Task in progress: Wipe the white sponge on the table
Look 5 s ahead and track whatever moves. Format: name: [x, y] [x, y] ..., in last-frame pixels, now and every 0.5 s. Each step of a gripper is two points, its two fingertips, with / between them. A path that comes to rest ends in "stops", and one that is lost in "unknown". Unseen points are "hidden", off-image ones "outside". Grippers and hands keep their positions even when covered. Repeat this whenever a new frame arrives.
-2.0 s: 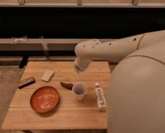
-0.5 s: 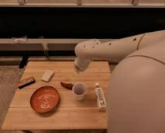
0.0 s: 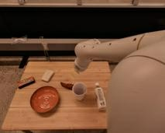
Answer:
robot's right gripper: [71, 80]/[82, 67] [71, 80]/[82, 67] [63, 76]/[73, 63] [53, 71]/[64, 60] [45, 72]/[57, 63] [40, 75]/[52, 66] [39, 78]/[50, 68] [40, 80]/[51, 70] [45, 78]/[50, 74] [51, 76]/[51, 75] [55, 75]/[56, 75]

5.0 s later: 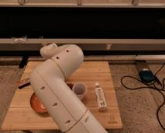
robot's right gripper: [55, 75]/[56, 75] [60, 76]/[61, 76] [60, 75]/[61, 75] [58, 73]/[59, 72] [55, 70]/[56, 69] [51, 68]/[51, 68] [45, 69]/[45, 68] [39, 71]/[40, 71] [36, 76]/[36, 75] [38, 78]/[39, 77] [43, 79]/[43, 78]

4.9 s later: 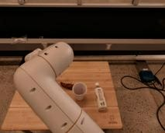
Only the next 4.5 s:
robot's right gripper: [42, 79]/[42, 78] [47, 79]/[47, 79] [54, 77]/[55, 77] [54, 77]/[54, 77] [59, 72]/[60, 72] [55, 72]/[61, 68] [48, 73]/[58, 65] [43, 76]/[53, 66] [45, 78]/[53, 67] [46, 77]/[54, 67]

